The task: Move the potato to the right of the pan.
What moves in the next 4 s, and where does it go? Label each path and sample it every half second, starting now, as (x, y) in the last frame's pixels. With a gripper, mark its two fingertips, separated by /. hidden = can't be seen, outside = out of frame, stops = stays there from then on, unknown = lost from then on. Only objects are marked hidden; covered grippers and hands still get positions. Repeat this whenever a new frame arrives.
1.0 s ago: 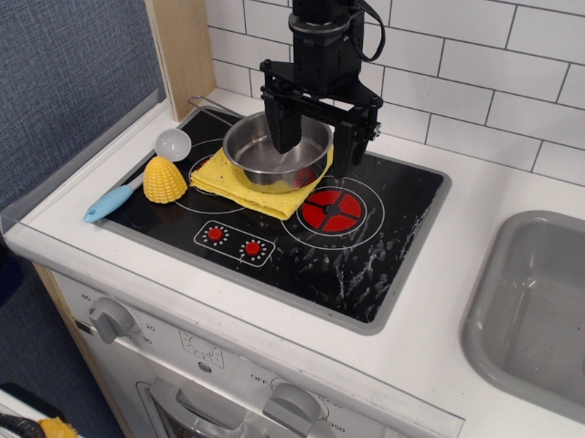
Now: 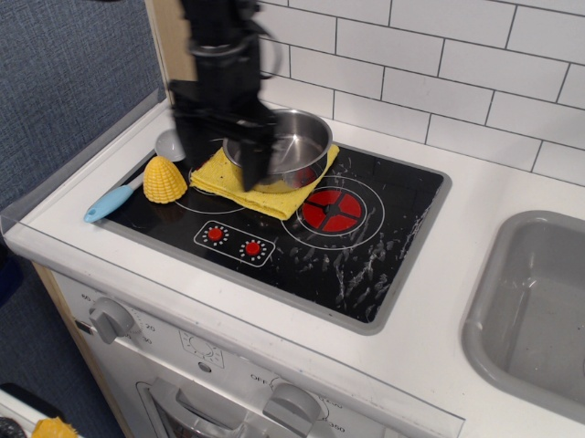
yellow toy corn: (165, 181) (165, 181) (165, 181) (166, 181) (166, 179) (294, 164) (422, 149) (402, 174) (387, 193)
black robot gripper: (198, 166)/(250, 188) (134, 155)/(190, 174) (122, 164)/(176, 179) (140, 173)/(177, 183) (143, 169)/(177, 177) (273, 153)/(307, 165) (403, 137)/(436, 153) (380, 160)/(420, 181) (360, 178)/(412, 206)

